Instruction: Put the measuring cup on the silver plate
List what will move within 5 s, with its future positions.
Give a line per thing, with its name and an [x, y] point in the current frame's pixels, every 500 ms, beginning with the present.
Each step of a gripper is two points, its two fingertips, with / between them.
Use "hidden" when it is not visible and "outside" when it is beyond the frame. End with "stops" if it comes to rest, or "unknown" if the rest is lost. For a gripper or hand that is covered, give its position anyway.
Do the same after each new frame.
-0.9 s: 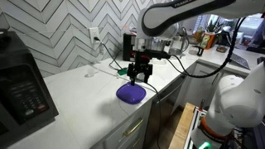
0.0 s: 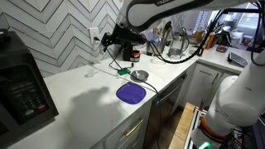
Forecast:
gripper: [119, 53]/[105, 52] [113, 51]/[99, 50] [113, 49]/[101, 50] [103, 57]/[91, 62] [103, 59]/[91, 62] [109, 58]/[98, 62] [107, 57]/[98, 63] [103, 60]/[94, 66] [102, 64]/[92, 69] [101, 66]/[92, 71] [98, 70]/[95, 71]

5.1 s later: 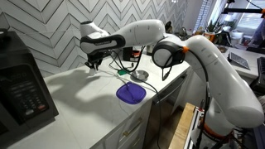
small translucent measuring cup: [92, 72] [94, 67] [95, 62] [100, 67] [108, 71] [123, 73] [128, 67] [134, 62] [144, 61] [144, 68] [141, 70]
gripper: [97, 70]/[95, 71] [94, 65]/[94, 66] [97, 58]/[97, 58] [103, 64]/[102, 64] [111, 68]/[111, 68] [127, 71]/[126, 71] [127, 70]/[127, 70] [137, 57]/[137, 57] [147, 60]/[146, 61] [145, 65]/[145, 66] [143, 66]/[143, 67]

